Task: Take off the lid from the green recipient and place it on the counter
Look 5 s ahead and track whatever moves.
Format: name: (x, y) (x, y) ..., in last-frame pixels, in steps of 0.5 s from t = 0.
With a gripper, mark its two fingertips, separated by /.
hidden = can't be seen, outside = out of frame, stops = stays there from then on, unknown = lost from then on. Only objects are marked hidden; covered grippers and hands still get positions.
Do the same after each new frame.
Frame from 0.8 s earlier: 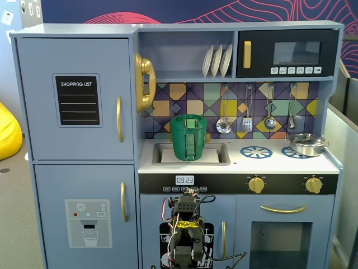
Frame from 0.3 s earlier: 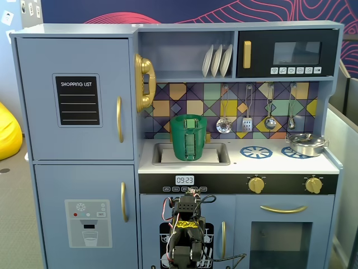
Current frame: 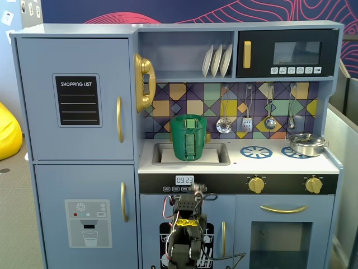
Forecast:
green lid: (189, 122) (189, 122) (189, 122) (189, 122) (189, 122) (187, 115) (222, 107) (252, 124) (256, 147) (255, 155) (254, 155)
black robot gripper: (187, 198)/(191, 200) (186, 154)/(191, 154) (185, 136)/(197, 137) (185, 126)/(199, 126) (186, 123)/(196, 123) (186, 117)/(194, 117) (216, 109)/(225, 110) (244, 126)/(252, 128) (249, 148)/(257, 150) (248, 153)/(258, 156) (226, 147)/(237, 150)

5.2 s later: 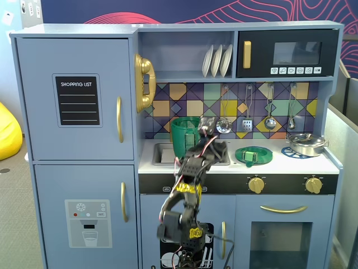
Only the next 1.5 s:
black robot gripper: (213, 143)/(223, 146) (192, 169)/(200, 170) (187, 184)/(192, 184) (187, 203)/(192, 203)

